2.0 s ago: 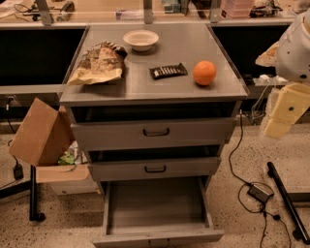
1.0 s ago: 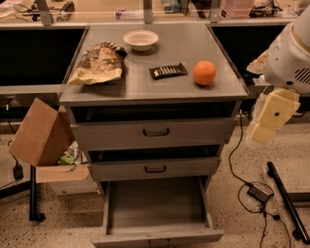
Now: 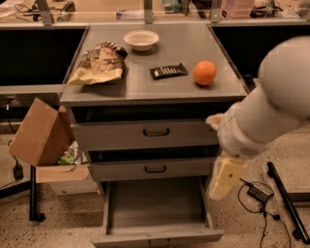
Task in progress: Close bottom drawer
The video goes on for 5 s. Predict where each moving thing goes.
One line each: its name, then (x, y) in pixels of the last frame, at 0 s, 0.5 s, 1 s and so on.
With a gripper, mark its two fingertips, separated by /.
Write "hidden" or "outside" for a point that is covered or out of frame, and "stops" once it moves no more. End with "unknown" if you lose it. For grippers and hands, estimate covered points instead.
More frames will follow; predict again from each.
robot gripper with yellow fingers: (206, 121)/(214, 198) (205, 139)/(214, 214) (203, 157)/(214, 230) (202, 177)/(215, 242) (199, 201)/(217, 246) (196, 207)/(213, 246) (193, 213)/(208, 246) (189, 225)/(202, 246) (187, 245)/(198, 246) (192, 246)/(198, 246) (190, 246)/(195, 246)

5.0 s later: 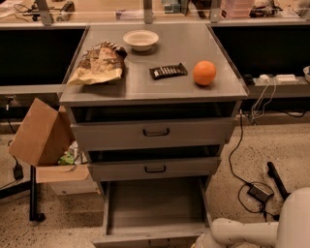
grey drawer with black handle: (157, 214) (157, 214) (157, 214) (157, 214) (157, 213) (157, 212) (157, 211) (157, 205) stops
robot gripper with yellow fingers: (190, 246)/(195, 246) (189, 246)/(191, 246) (184, 246)/(186, 246) (181, 244)/(183, 246) (182, 243)/(183, 246) (181, 241)/(183, 246) (181, 236)/(183, 246) (181, 229)/(184, 246) (182, 228)/(184, 246) (183, 232)/(183, 243) (183, 231)/(183, 235)

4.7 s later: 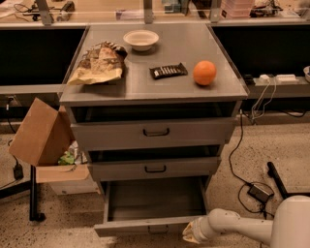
grey drawer with black handle: (156, 203) (156, 203) (156, 201) (156, 200) (156, 199) (156, 199) (156, 199) (156, 197) (156, 192) (155, 188) (155, 188)
robot gripper with yellow fingers: (183, 233)/(183, 238) (183, 230)/(183, 233) (182, 227)/(183, 230) (181, 225)/(182, 228) (181, 224)/(181, 226) (181, 223)/(181, 226) (181, 222)/(180, 230) (182, 218)/(180, 234) (183, 212)/(179, 234) (183, 207)/(179, 231) (182, 207)/(180, 222)

